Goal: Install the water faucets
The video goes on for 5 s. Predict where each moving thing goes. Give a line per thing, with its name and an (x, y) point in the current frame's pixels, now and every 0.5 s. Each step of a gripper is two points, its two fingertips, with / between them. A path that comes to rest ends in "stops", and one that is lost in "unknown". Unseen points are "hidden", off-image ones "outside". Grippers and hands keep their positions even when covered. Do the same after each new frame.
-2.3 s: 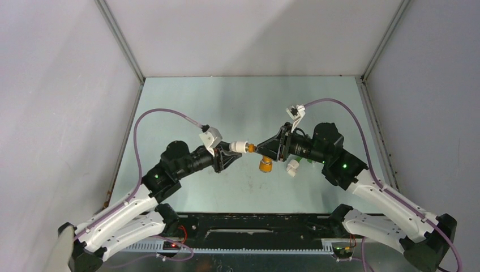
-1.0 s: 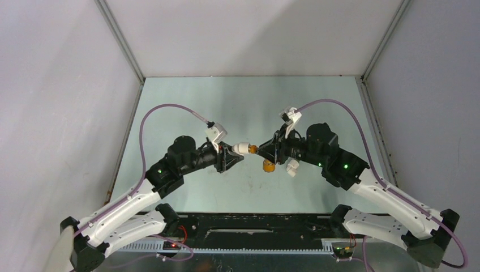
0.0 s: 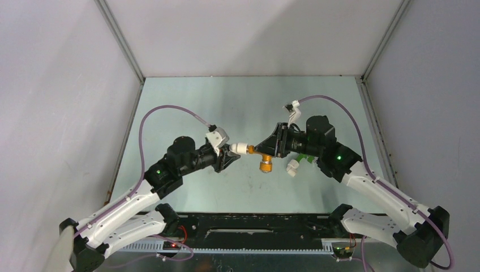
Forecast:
orange faucet: (263, 156) (261, 153) (260, 150) (262, 150) (265, 148) (269, 150) (274, 153) (275, 165) (275, 181) (277, 184) (282, 187)
white elbow pipe fitting: (238, 150) (236, 145) (234, 141) (236, 141) (237, 139) (242, 144) (249, 152) (245, 152) (238, 150) stops
robot's left gripper: (237, 150)/(241, 155) (235, 142)/(238, 148) (232, 136)/(235, 143) (233, 136)/(236, 143) (234, 135)/(238, 142) (239, 141)/(243, 148) (245, 153)/(249, 158) (236, 153)/(241, 155) (233, 155)/(238, 157) stops
robot's right gripper: (254, 148)/(256, 147) (253, 142)/(254, 142) (251, 140)/(252, 141) (252, 139)/(253, 140) (255, 134)/(255, 136) (260, 135)/(260, 136) (265, 136)/(266, 137) (268, 150)/(271, 150) (264, 172)/(268, 170) (262, 176)/(270, 172) (266, 183)/(278, 178)

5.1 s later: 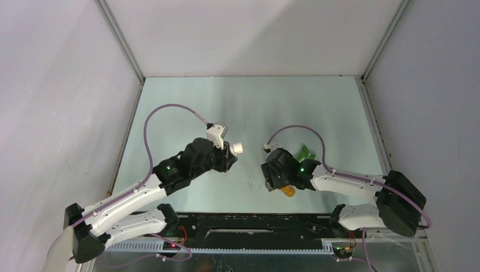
orange faucet: (283, 187) (280, 200) (280, 202) (276, 199) (270, 192) (270, 193) (271, 194) (272, 194) (274, 188) (278, 166) (266, 156)
white elbow pipe fitting: (235, 150) (236, 150) (237, 153) (240, 158) (246, 173) (251, 187) (256, 188) (257, 186) (253, 177) (235, 155) (234, 156)
robot's left gripper: (230, 155)/(235, 157) (231, 156)/(236, 158) (231, 159)/(237, 161) (234, 161)/(240, 163) (240, 182)/(245, 183) (247, 195)/(251, 196) (251, 196)/(255, 197) (251, 196)/(256, 196) (253, 188)/(258, 188) (231, 162)/(236, 162) (231, 165)/(234, 166)
robot's right gripper: (267, 184)/(279, 180) (274, 192)/(288, 186) (282, 201)/(299, 202) (270, 197)/(286, 200) (270, 186)/(285, 188) (268, 189)/(276, 192) (270, 189)/(275, 192) (266, 187)/(270, 190) (266, 185)/(271, 186) (273, 157)/(277, 155) (252, 141)/(257, 135)

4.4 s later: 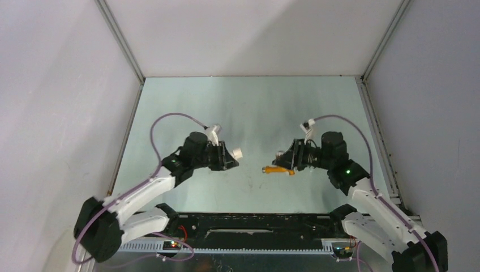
orange faucet: (279, 167) (267, 157) (256, 148) stops
robot's right gripper: (273, 162)/(277, 161) (254, 140)/(260, 134) (249, 145)/(255, 140) (247, 145)/(253, 140) (249, 145)/(255, 139) (248, 145)/(254, 140) (247, 144)/(253, 141) (248, 143)/(254, 141) (246, 143)/(252, 143) stops

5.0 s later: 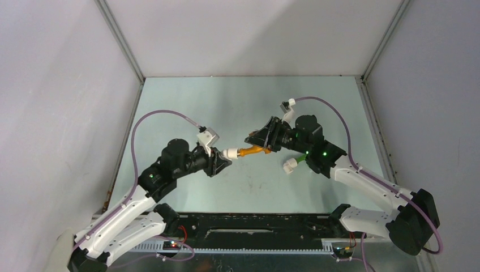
orange faucet: (255, 148) (256, 146) (256, 145) (255, 146) (254, 146) (254, 149) (262, 155) (276, 160) (293, 170) (290, 173) (288, 175)
white elbow pipe fitting: (230, 154) (232, 151) (233, 150) (234, 151) (236, 151) (239, 155) (256, 173) (267, 179) stops
robot's left gripper: (228, 156)/(231, 161) (231, 152)/(235, 156) (232, 153)/(236, 156) (235, 156)/(239, 159) (238, 156)/(241, 158) (238, 158)/(240, 159) (242, 154)/(242, 154) (238, 160)/(252, 166) (255, 173)/(268, 176) (263, 177)/(272, 176) (259, 177)/(270, 176)
robot's right gripper: (246, 140)/(250, 142) (248, 136)/(253, 137) (248, 138)/(254, 136) (248, 143)/(255, 138) (246, 144)/(253, 137) (247, 142)/(255, 136) (258, 152)/(265, 149) (273, 151)/(281, 150) (288, 164)/(295, 164) (284, 174)/(290, 176) (282, 168)/(288, 170)

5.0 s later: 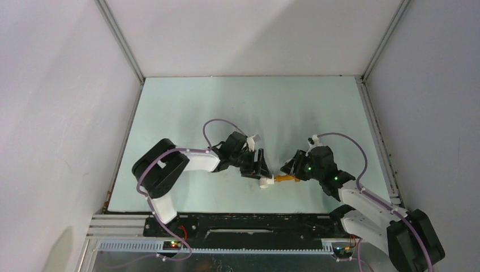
orange faucet: (288, 175) (288, 177) (287, 176) (291, 171) (292, 173) (293, 173) (287, 163) (277, 157) (264, 160) stops
white elbow pipe fitting: (267, 182) (268, 185) (265, 190) (243, 181) (241, 175) (240, 174) (244, 166) (242, 169) stops
robot's left gripper: (260, 177)/(271, 176) (264, 180)/(274, 179) (266, 188)/(270, 189) (243, 177)/(248, 180) (233, 168)/(241, 172) (233, 171)/(240, 175) (242, 163)/(247, 168) (244, 168)/(246, 176) stops
robot's right gripper: (282, 168)/(288, 170) (281, 171)/(287, 173) (282, 170)/(287, 172) (287, 165)/(292, 166) (288, 167)/(294, 167) (288, 167)/(294, 168) (284, 155)/(288, 152) (269, 153)/(272, 148) (257, 154)/(260, 148) (255, 158)/(258, 151) (254, 159)/(258, 152)

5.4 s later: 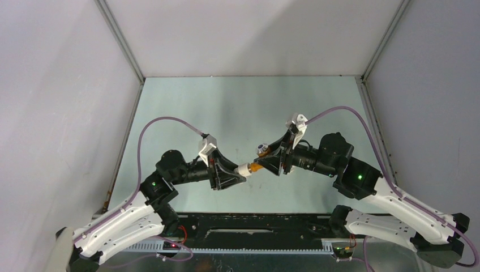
orange faucet: (262, 162) (262, 160) (262, 161) (262, 159) (263, 159) (263, 155) (263, 153) (264, 153) stops
white elbow pipe fitting: (243, 171) (242, 169) (241, 171) (239, 168) (239, 165) (238, 162) (238, 159) (239, 158) stops
robot's left gripper: (244, 170)/(246, 177) (244, 169)/(246, 176) (242, 171)/(244, 178) (241, 166)/(243, 174) (240, 163)/(242, 171) (238, 157)/(241, 166) (239, 155)/(241, 164) (239, 154)/(240, 163) (238, 152)/(240, 161) (238, 148)/(241, 156) (240, 147)/(242, 155)
robot's right gripper: (254, 159)/(258, 151) (254, 155)/(259, 151) (253, 155)/(258, 153) (254, 152)/(258, 152) (255, 151)/(259, 152) (256, 147)/(259, 150) (256, 146)/(259, 148) (256, 146)/(259, 148) (256, 145)/(259, 148) (257, 141)/(259, 145) (259, 141)/(260, 144)

